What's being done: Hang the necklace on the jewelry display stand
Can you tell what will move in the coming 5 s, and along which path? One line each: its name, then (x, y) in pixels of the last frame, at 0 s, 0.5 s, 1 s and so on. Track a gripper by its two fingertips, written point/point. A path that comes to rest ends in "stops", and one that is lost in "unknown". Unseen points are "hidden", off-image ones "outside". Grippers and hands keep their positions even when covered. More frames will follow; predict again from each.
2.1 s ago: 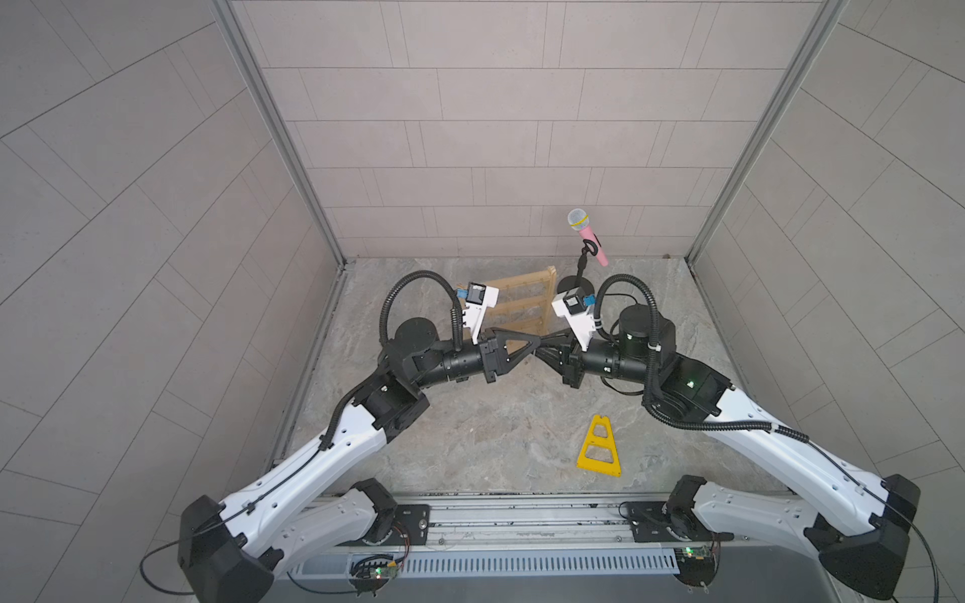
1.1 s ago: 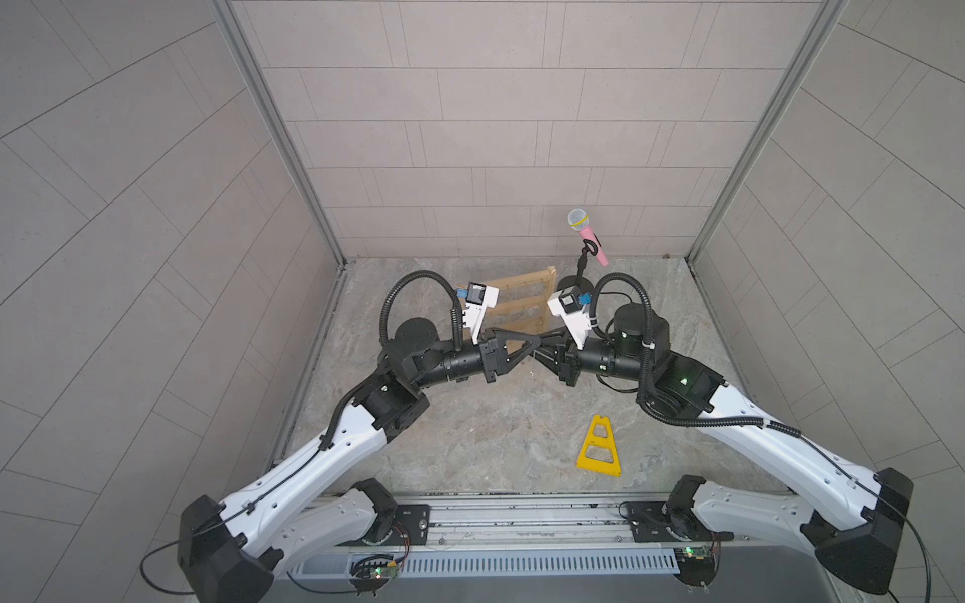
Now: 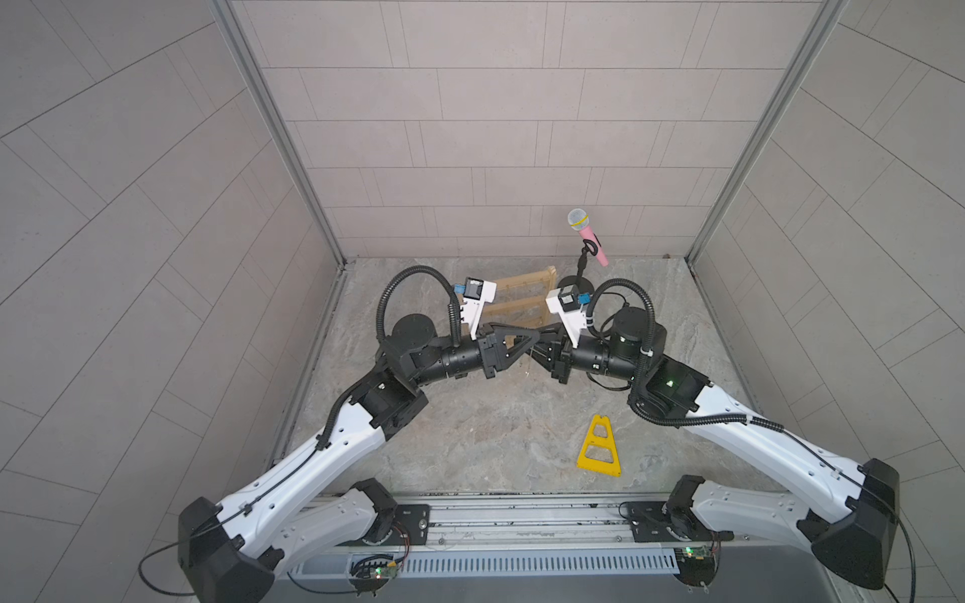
thin chain necklace: (532, 354) (532, 350) (521, 343) (504, 331) (481, 314) (467, 305) (466, 298) (470, 301) (475, 305) (477, 318) (482, 332)
left gripper: (540, 333)/(540, 336) (537, 333)/(537, 336) (522, 327)/(522, 330) (501, 314)/(501, 317) (477, 297)/(477, 300) (462, 286)/(462, 289) (458, 279)/(460, 282) (461, 283)/(463, 286) (464, 288)/(466, 291) (464, 305)/(466, 308) (478, 318)/(478, 321)
right gripper: (526, 338)/(526, 350) (525, 326)/(525, 330) (520, 325)/(520, 329) (504, 310)/(504, 315) (480, 286)/(480, 291) (465, 278)/(465, 282) (467, 267)/(467, 271) (474, 274)/(474, 279) (481, 282)/(481, 286) (482, 298)/(482, 301) (485, 317)/(485, 320)

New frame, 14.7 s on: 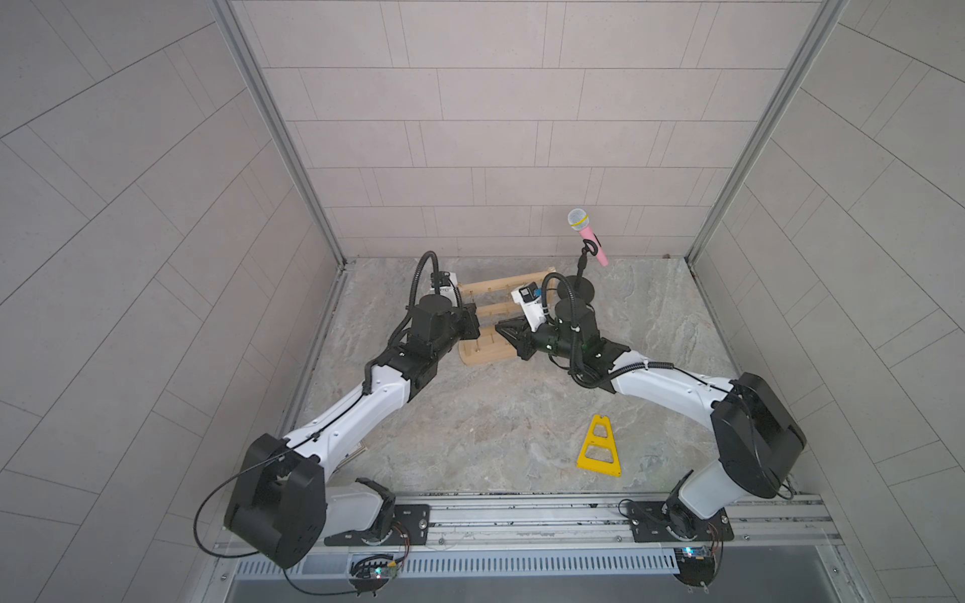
right gripper: (495, 324)/(495, 327) (492, 327)/(492, 330) (492, 329)/(492, 332) (492, 329)/(492, 332) (491, 328)/(491, 331) (486, 326)/(486, 329) (479, 321)/(478, 324) stops

